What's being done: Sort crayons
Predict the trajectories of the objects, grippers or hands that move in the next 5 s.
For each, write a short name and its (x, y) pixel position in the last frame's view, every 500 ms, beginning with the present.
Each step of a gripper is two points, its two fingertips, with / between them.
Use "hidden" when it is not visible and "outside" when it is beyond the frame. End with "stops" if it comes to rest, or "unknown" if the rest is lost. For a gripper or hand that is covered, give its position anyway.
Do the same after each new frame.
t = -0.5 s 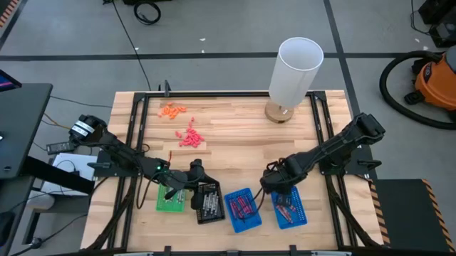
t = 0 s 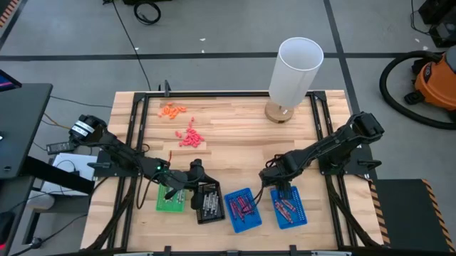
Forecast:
robot's left gripper: (218, 183)/(218, 190) (218, 183)/(218, 190) (219, 182)/(220, 189) (219, 180)/(220, 188) (216, 170)/(218, 178) (217, 162)/(219, 170) (191, 162)/(191, 170) (174, 159)/(172, 166) (174, 164)/(173, 172) (177, 168)/(175, 173) (177, 158)/(178, 161)
robot's right gripper: (281, 186)/(280, 179) (277, 191)/(276, 183) (276, 189)/(274, 184) (273, 181)/(273, 181) (271, 190)/(271, 189) (285, 212)/(286, 211) (284, 208)/(287, 200) (267, 173)/(268, 167) (272, 147)/(273, 142) (287, 138)/(285, 135) (293, 129)/(290, 128)

